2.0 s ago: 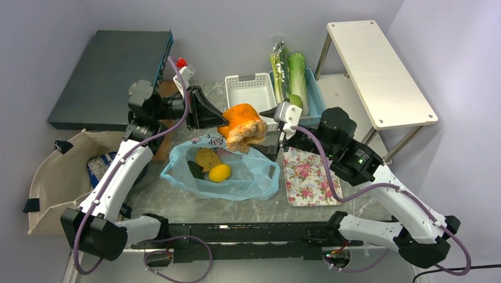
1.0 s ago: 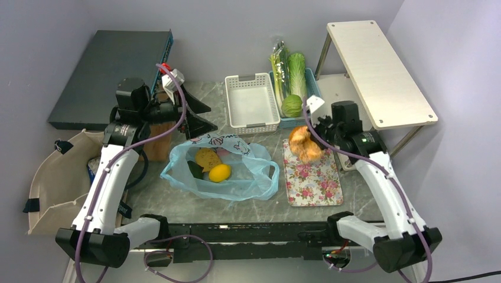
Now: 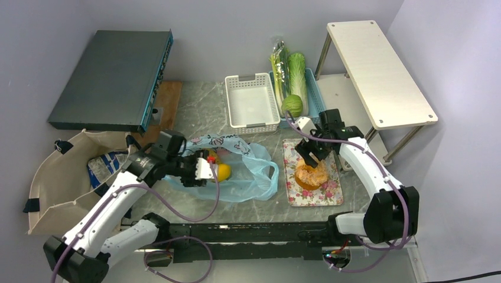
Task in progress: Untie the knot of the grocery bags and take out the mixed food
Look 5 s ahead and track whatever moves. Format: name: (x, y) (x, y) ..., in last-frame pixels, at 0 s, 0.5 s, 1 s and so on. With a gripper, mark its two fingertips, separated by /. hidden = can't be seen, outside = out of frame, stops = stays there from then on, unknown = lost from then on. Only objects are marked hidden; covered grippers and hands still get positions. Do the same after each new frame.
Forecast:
yellow lemon: (220, 173) hidden hidden (231, 154) (243, 117) (250, 97) (249, 113) stops
robot's left gripper: (209, 165)/(207, 181) (219, 165)/(216, 182) (221, 168)/(220, 180) (227, 151)/(227, 166) (246, 84)/(251, 97) (245, 95)/(251, 105) (244, 110)/(250, 118) (246, 85)/(256, 100) (223, 136)/(222, 150) (213, 165)/(209, 176) (204, 162)/(199, 177)
robot's right gripper: (307, 163)/(318, 150) (298, 148)/(313, 133) (296, 147)/(311, 131) (291, 135)/(308, 120) (290, 130)/(307, 116) (292, 135)/(310, 121) (291, 135)/(310, 122) (285, 138)/(301, 125) (262, 158)/(272, 139) (261, 170)/(270, 153) (261, 171)/(270, 153)

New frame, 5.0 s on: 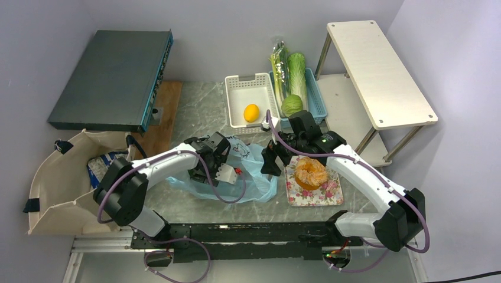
dark green avocado: hidden hidden (194, 168) hidden hidden hidden hidden hidden hidden hidden (242, 105)
robot's left gripper: (204, 162)/(198, 177) (197, 168)/(194, 178) (218, 157)/(216, 166) (201, 163)/(198, 175) (191, 166)/(188, 179) (210, 154)/(209, 165) (229, 156)/(228, 168) (250, 93)/(253, 107) (247, 85)/(252, 93) (249, 92)/(254, 100) (246, 89)/(257, 102)
robot's right gripper: (261, 171)/(270, 153) (261, 171)/(270, 153) (261, 171)/(270, 153) (261, 171)/(270, 153) (262, 171)/(271, 153) (262, 171)/(271, 153) (261, 168)/(270, 150) (270, 138)/(284, 125) (275, 134)/(290, 123) (276, 136)/(291, 124) (276, 138)/(292, 126)

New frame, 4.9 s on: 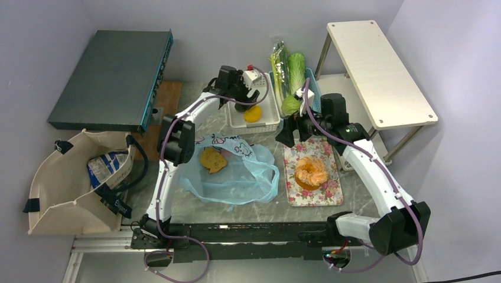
brown bread slice: (213, 160) hidden hidden hidden hidden (229, 155) (238, 155) (245, 154) (249, 151) (250, 147) (250, 136)
robot's left gripper: (246, 90)/(257, 104) (231, 82)/(242, 101) (226, 153)/(226, 165) (217, 163)/(218, 175) (217, 170)/(217, 170) (229, 160)/(229, 160) (240, 161)/(240, 161) (239, 142)/(238, 159) (239, 138)/(236, 166) (248, 150)/(248, 150) (248, 138)/(248, 138)
robot's right gripper: (276, 138)/(292, 126) (277, 141)/(291, 129) (276, 146)/(290, 134) (276, 146)/(290, 134) (277, 146)/(290, 134) (273, 147)/(284, 131) (251, 161)/(254, 134) (253, 151)/(253, 150) (256, 152)/(257, 150) (253, 153)/(256, 142) (256, 139)/(265, 123)

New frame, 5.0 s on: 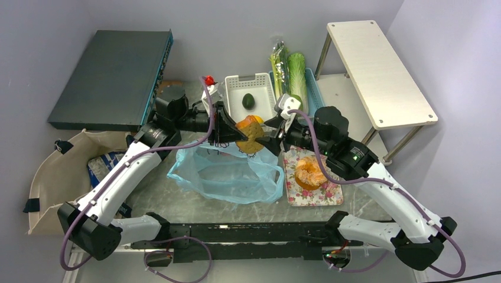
round orange pastry: (311, 174) (311, 174) (311, 174) (311, 175) (313, 181) (315, 188) stops
brown bread slice: (250, 135) (269, 135) (288, 135) (297, 143) (298, 156) (299, 160) stops
light blue plastic bag: (226, 170) (226, 170) (226, 170) (226, 170) (226, 170) (226, 170) (226, 170) (226, 170) (223, 181) (220, 190) (220, 188)
robot's left gripper: (248, 138)/(248, 138) (242, 123)/(244, 139) (230, 119)/(236, 138) (228, 119)/(234, 141) (228, 119)/(234, 140) (227, 123)/(233, 144) (211, 133)/(221, 154) (197, 134)/(206, 154) (191, 186)/(191, 191) (183, 193)/(183, 212) (162, 136)/(179, 159)
robot's right gripper: (256, 138)/(264, 123) (268, 125)/(268, 125) (301, 132)/(302, 131) (307, 140)/(307, 140) (306, 164)/(307, 164) (309, 157)/(309, 157) (303, 156)/(313, 147) (280, 150)/(290, 136) (267, 181)/(272, 169) (275, 188)/(278, 175) (254, 168)/(258, 148)

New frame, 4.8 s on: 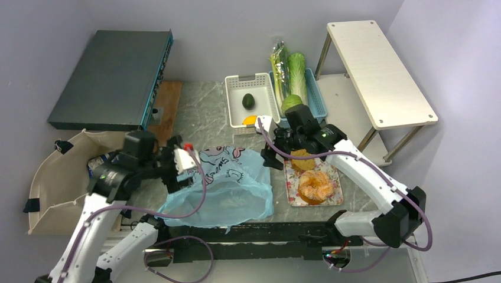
light blue plastic bag: (220, 188) (220, 189) (222, 189) (224, 189) (227, 189) (233, 191) (238, 192) (247, 199) stops
beige canvas tote bag: (80, 181) (80, 181) (81, 181) (101, 179) (121, 177) (136, 176) (138, 177) (156, 185) (163, 184) (163, 178) (164, 163)
blue and white snack packet: (106, 168) hidden hidden hidden (149, 174) (156, 173) (159, 173) (160, 179) (162, 178) (164, 177) (164, 164)
robot's left gripper: (185, 154)/(192, 180) (105, 148)/(134, 159) (107, 192)/(111, 194) (128, 192)/(128, 192) (168, 199)/(168, 199) (176, 207)/(176, 207) (182, 205)/(182, 211) (131, 148)/(159, 165) (105, 167)/(136, 176) (124, 182)/(124, 182) (123, 153)/(123, 153)
robot's right gripper: (263, 165)/(268, 145) (252, 194)/(253, 176) (250, 190)/(251, 172) (235, 170)/(239, 150) (203, 140)/(211, 121) (179, 147)/(185, 126) (164, 156)/(166, 140) (191, 167)/(191, 167) (199, 166)/(199, 165) (191, 156)/(192, 155) (172, 131)/(173, 130)

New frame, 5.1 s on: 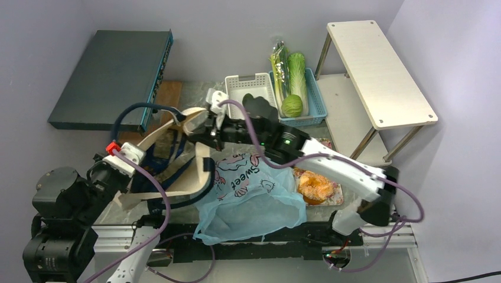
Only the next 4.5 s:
light blue plastic bag: (249, 199) (249, 200) (233, 195) (221, 184) (222, 184) (220, 183) (221, 177) (220, 173) stops
beige canvas tote bag: (164, 159) (228, 158) (229, 180) (220, 173) (228, 177) (226, 171) (223, 175) stops
blue and white snack packet: (164, 160) (241, 165) (240, 183) (226, 173) (229, 176) (231, 171) (227, 173) (220, 177) hidden hidden
robot's left gripper: (135, 151)/(135, 151) (195, 141)/(195, 141) (209, 150)/(209, 150) (198, 166)/(198, 166) (207, 181)/(207, 181) (202, 153)/(202, 153) (196, 145)/(196, 145) (199, 161)/(199, 161) (195, 172)/(195, 172) (197, 170)/(197, 170)
robot's right gripper: (187, 136)/(188, 135) (263, 145)/(264, 144) (262, 173)/(263, 172) (253, 158)/(253, 157) (252, 177)/(258, 154) (234, 165)/(234, 159) (236, 211)/(228, 195) (237, 218)/(221, 207) (219, 204)/(206, 191) (219, 198)/(211, 180)

